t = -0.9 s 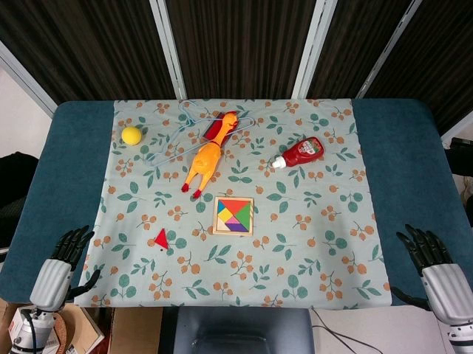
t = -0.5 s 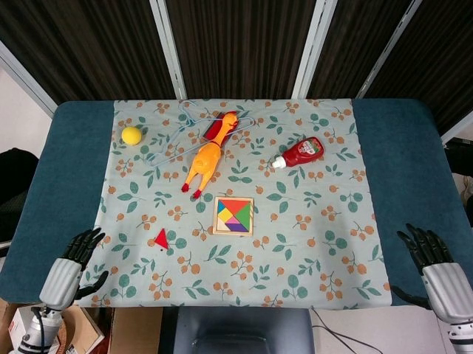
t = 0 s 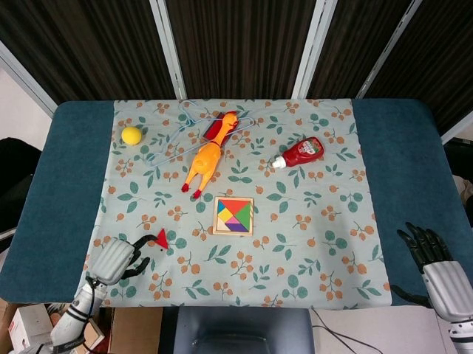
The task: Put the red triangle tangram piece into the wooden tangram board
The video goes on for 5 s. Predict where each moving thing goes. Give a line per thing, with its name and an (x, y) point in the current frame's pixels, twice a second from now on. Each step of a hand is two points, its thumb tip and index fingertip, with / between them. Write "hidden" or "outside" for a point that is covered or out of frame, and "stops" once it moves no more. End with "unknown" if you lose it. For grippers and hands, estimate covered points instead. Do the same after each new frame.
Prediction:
red triangle tangram piece: (162, 239) (162, 239) (162, 239) (161, 239) (161, 238) (174, 236) (197, 232) (220, 229) (227, 228) stops
left robot hand: (149, 259)/(157, 239) (161, 251)/(172, 232) (161, 249)/(171, 234) (161, 249)/(168, 235) (162, 247)/(167, 235) (175, 244)/(180, 232) (199, 237)/(202, 226) (222, 235)/(225, 223) (228, 234)/(232, 222) (227, 233)/(230, 221) (225, 232)/(229, 219)
right robot hand: (391, 287)/(398, 231) (391, 288)/(398, 231) (392, 288)/(398, 232) (391, 288)/(398, 232) (391, 288)/(397, 232) (391, 288)/(396, 232) (392, 288)/(399, 232) (399, 289)/(408, 232) (404, 289)/(415, 232) stops

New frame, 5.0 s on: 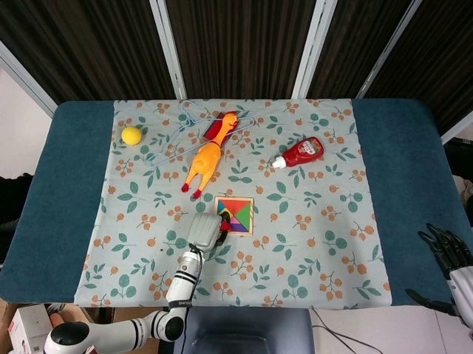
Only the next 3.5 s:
left robot hand: (225, 232)/(229, 219) (225, 231)/(229, 217) (222, 231)/(226, 218) (222, 231)/(226, 219) (221, 232)/(225, 220) (221, 233)/(225, 220) (197, 240)/(205, 217) (95, 271)/(91, 233)
right robot hand: (406, 290)/(418, 233) (406, 290)/(419, 233) (406, 291)/(418, 233) (406, 291)/(419, 234) (406, 291)/(418, 234) (406, 291)/(418, 234) (404, 291)/(415, 235) (390, 288)/(395, 232)

